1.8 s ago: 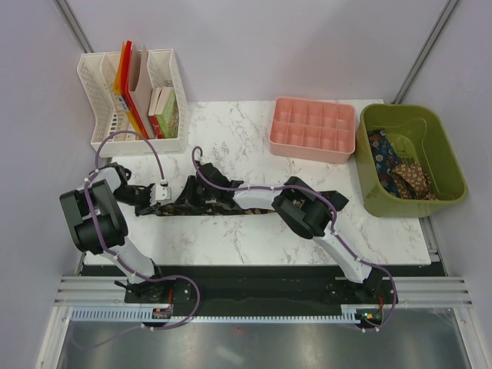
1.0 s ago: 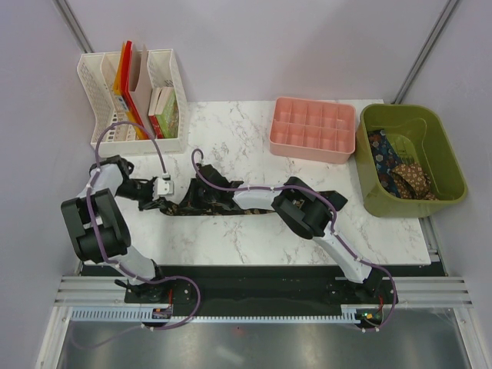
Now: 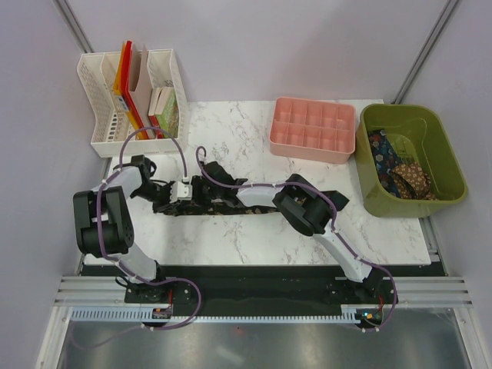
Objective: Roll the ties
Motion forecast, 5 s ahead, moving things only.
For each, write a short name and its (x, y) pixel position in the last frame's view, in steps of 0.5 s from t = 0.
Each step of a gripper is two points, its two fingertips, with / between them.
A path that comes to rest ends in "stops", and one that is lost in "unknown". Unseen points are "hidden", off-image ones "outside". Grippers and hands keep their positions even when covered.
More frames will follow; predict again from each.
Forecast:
robot's right gripper: (180, 206)/(183, 207) (178, 200)/(187, 203) (179, 201)/(186, 204) (181, 195)/(189, 198) (181, 202)/(188, 205) (180, 206)/(187, 209) (182, 207)/(186, 209) (181, 206)/(186, 209) (184, 207)/(184, 207) (187, 207)/(187, 207) (189, 207)/(189, 207)

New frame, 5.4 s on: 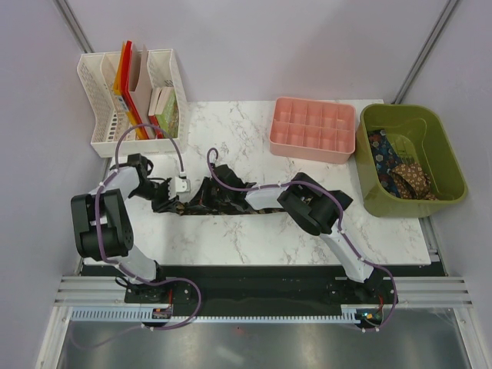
robot's left gripper: (176, 204)/(177, 210) (187, 203)/(186, 212) (187, 206)/(187, 211) (187, 207)/(187, 211) (187, 207)/(187, 211) (187, 205)/(187, 213) (188, 202)/(188, 217) (188, 197)/(189, 213) (189, 200)/(189, 211) (189, 204)/(189, 215) (192, 201)/(192, 211)
robot's right gripper: (189, 207)/(189, 207) (190, 207)/(190, 207) (190, 206)/(192, 207) (191, 200)/(196, 203) (187, 205)/(193, 208) (188, 206)/(188, 206) (195, 205)/(195, 205) (201, 207)/(201, 207) stops

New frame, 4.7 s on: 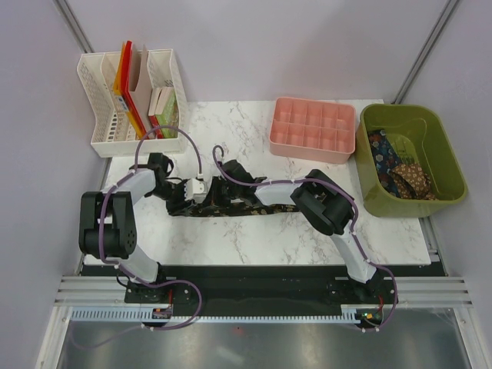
robot's left gripper: (189, 203)/(189, 215) (195, 201)/(195, 211) (201, 205)/(201, 213) (202, 206)/(201, 213) (202, 206)/(201, 213) (202, 206)/(202, 213) (202, 206)/(201, 213) (200, 205)/(200, 211) (200, 203)/(200, 216) (197, 198)/(198, 219) (203, 204)/(203, 220)

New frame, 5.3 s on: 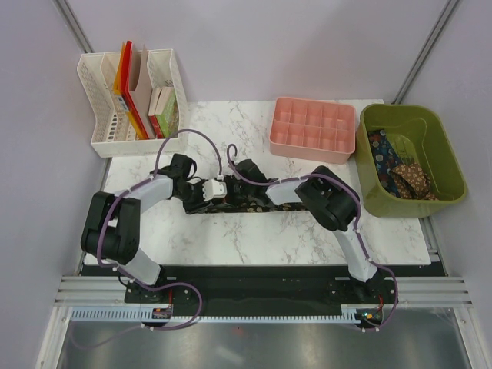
robot's left gripper: (203, 203)/(204, 212) (203, 200)/(204, 209) (197, 197)/(198, 214) (204, 195)/(204, 206) (213, 198)/(212, 206) (213, 200)/(212, 207) (213, 201)/(213, 206) (213, 201)/(213, 206) (213, 201)/(212, 206) (213, 198)/(212, 210) (211, 192)/(211, 209)
robot's right gripper: (211, 206)/(211, 206) (212, 205)/(212, 205) (214, 206)/(214, 206) (213, 206)/(213, 206) (213, 206)/(213, 206) (217, 204)/(220, 205) (215, 199)/(220, 202) (213, 198)/(220, 204) (213, 199)/(215, 200) (219, 200)/(219, 200) (224, 201)/(224, 201)

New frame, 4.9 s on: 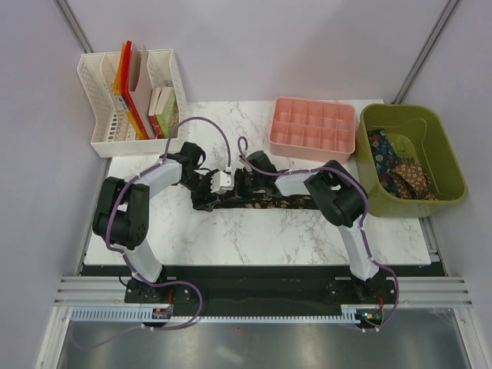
robot's left gripper: (212, 194)/(212, 210) (211, 194)/(212, 204) (218, 195)/(218, 204) (220, 200)/(221, 206) (221, 201)/(221, 207) (220, 201)/(220, 207) (217, 201)/(217, 207) (212, 200)/(211, 206) stops
robot's right gripper: (223, 201)/(223, 201) (223, 201)/(223, 201) (223, 202)/(223, 202) (223, 203)/(223, 203) (235, 191)/(237, 193) (242, 186)/(248, 186) (249, 188)/(255, 188) (237, 178)/(243, 181) (215, 196)/(220, 200) (214, 198)/(217, 201) (215, 198)/(215, 198)

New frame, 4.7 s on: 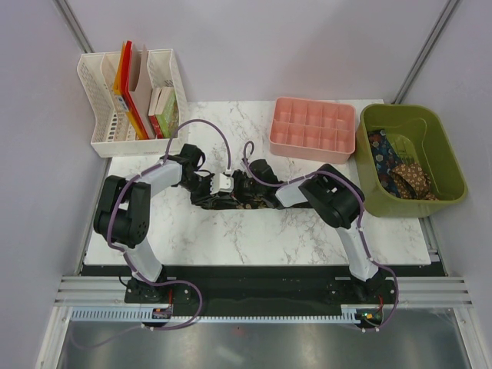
dark floral tie: (272, 200) (272, 200) (275, 200) (278, 199) (280, 199) stops
robot's left gripper: (211, 200)/(211, 206) (211, 200)/(211, 206) (212, 196)/(212, 208) (213, 195)/(213, 209) (221, 198)/(221, 204) (226, 197)/(226, 206) (225, 199)/(225, 206) (223, 200)/(222, 207) (223, 200)/(222, 206) (223, 199)/(222, 207) (224, 191)/(223, 209)
robot's right gripper: (214, 198)/(215, 200) (216, 198)/(216, 198) (224, 200)/(224, 200) (227, 201)/(227, 201) (230, 201)/(230, 201) (230, 201)/(230, 201) (231, 200)/(232, 201) (233, 190)/(239, 195) (228, 195)/(233, 199) (234, 199)/(234, 199) (243, 201)/(243, 201)

